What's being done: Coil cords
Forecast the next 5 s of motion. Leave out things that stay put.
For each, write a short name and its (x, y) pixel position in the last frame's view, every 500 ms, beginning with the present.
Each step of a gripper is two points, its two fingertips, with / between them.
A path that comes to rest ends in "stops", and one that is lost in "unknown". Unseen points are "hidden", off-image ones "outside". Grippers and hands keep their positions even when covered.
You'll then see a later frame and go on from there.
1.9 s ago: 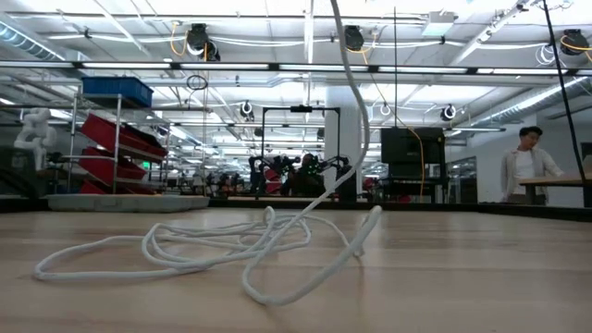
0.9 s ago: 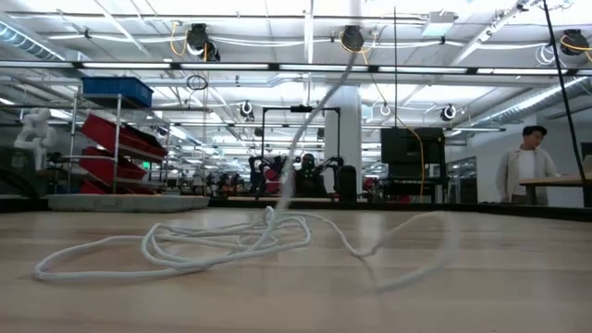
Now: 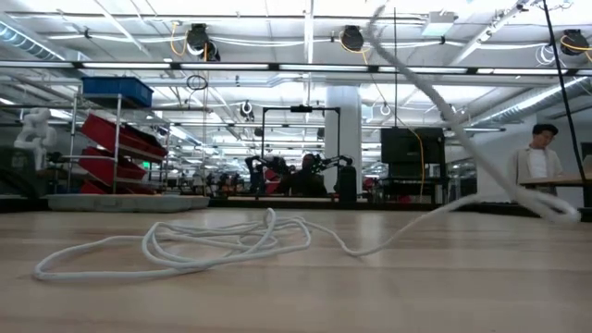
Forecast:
white cord: (308, 209) (309, 210) (310, 211) (311, 211) (312, 212) (313, 212) (304, 213) (273, 216) (231, 220) (197, 224) (206, 222)

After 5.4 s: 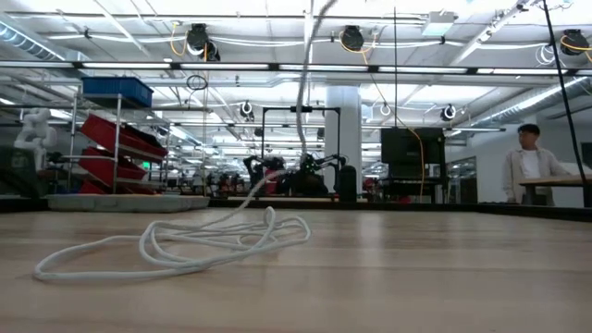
white cord: (215, 221) (227, 221) (236, 218) (240, 216) (242, 216) (236, 217) (219, 220) (234, 219) (241, 216) (244, 215) (245, 215)

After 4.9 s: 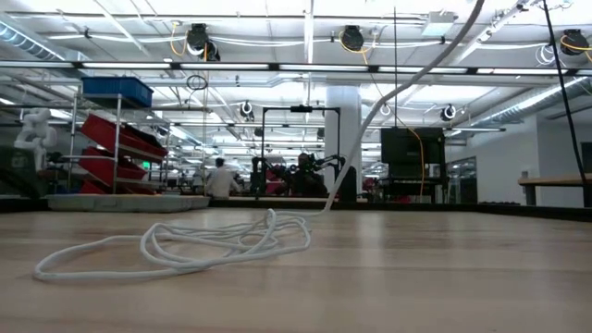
white cord: (245, 215) (247, 215) (252, 214) (258, 213) (267, 210) (289, 203) (291, 203) (285, 209) (279, 214) (274, 218) (279, 214)

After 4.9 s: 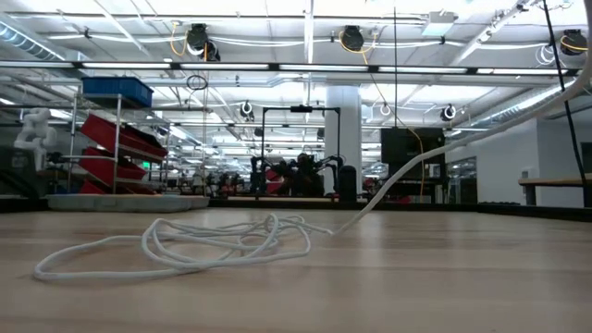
white cord: (277, 216) (288, 204) (251, 213) (215, 221) (190, 224) (178, 222) (176, 222) (176, 221) (180, 221) (191, 221) (200, 223)

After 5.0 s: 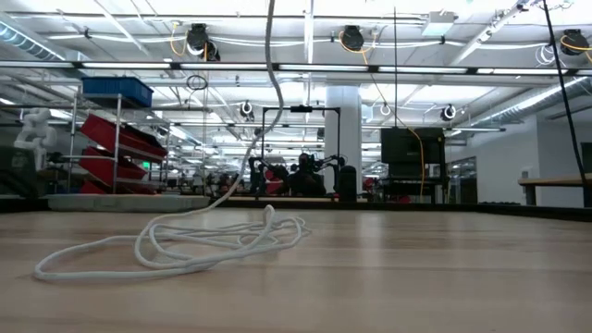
white cord: (200, 223) (203, 223) (205, 223) (211, 224) (235, 218) (245, 215) (246, 215) (246, 215) (246, 215) (243, 216) (218, 222)
black gripper: outside outside outside outside outside outside outside (288, 15)/(301, 18) (304, 15)/(317, 17) (283, 12)/(295, 14) outside

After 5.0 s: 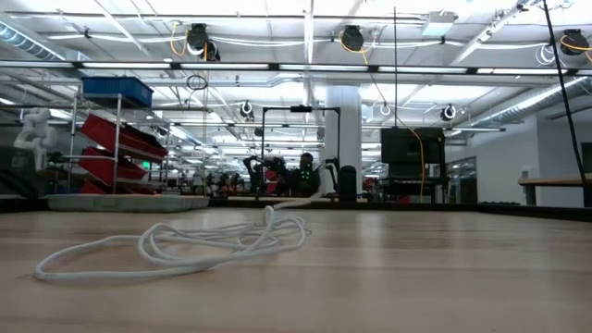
white cord: (218, 222) (191, 222) (175, 223) (175, 222) (179, 221) (184, 221) (190, 222) (196, 222) (200, 217) (200, 213) (197, 212)

